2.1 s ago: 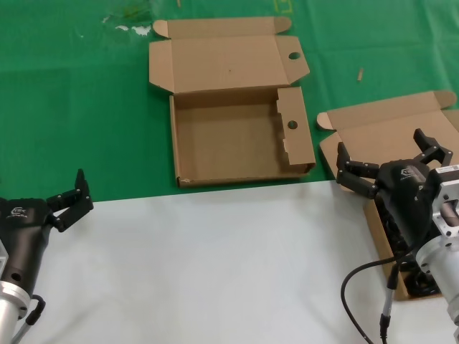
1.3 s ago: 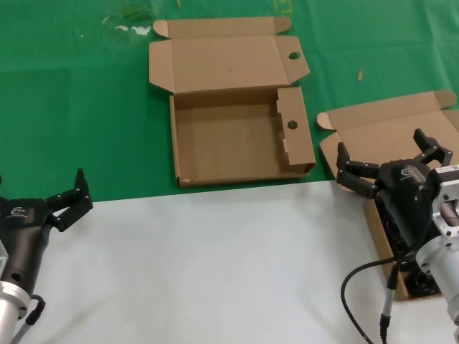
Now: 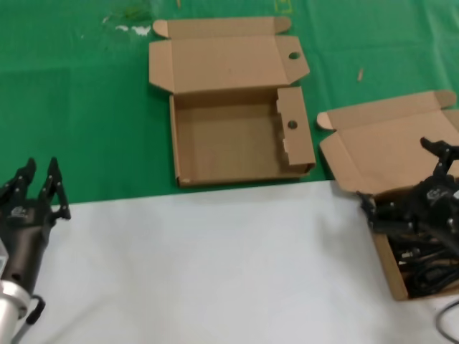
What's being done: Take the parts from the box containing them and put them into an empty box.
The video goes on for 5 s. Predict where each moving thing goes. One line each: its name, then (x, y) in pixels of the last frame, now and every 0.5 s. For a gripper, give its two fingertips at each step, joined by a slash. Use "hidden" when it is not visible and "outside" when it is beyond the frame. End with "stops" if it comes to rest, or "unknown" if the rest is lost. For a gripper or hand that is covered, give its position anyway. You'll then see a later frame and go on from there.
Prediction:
bundled black power cable: (432, 214) (432, 214) (432, 214) (432, 214) (432, 215) (431, 209) (408, 163) (323, 107) (258, 97) (227, 112) (227, 120)
robot's right gripper: (358, 195)/(420, 144) (408, 243)/(428, 167) outside/(452, 193) (451, 262)/(441, 197) (441, 244)/(434, 198) (428, 226)/(425, 208) (423, 183)/(421, 172) (320, 103)/(319, 91) (248, 116)/(247, 105) (225, 118)/(224, 108) (220, 117)/(219, 96)

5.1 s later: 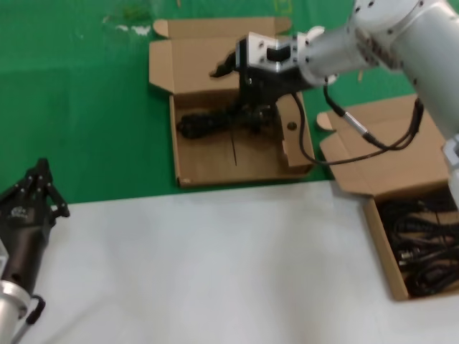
robot's left gripper: (39, 160)/(43, 160) (39, 160)/(43, 160) (36, 160)/(46, 160) (25, 162)/(56, 161) (11, 165)/(67, 165) outside/(76, 169) stops
robot's right gripper: (215, 110)/(214, 86) (191, 57)/outside (200, 77)/(232, 12) (221, 93)/(269, 37) (253, 109)/(312, 67) (295, 129)/(362, 102) (337, 148)/(410, 135) stops

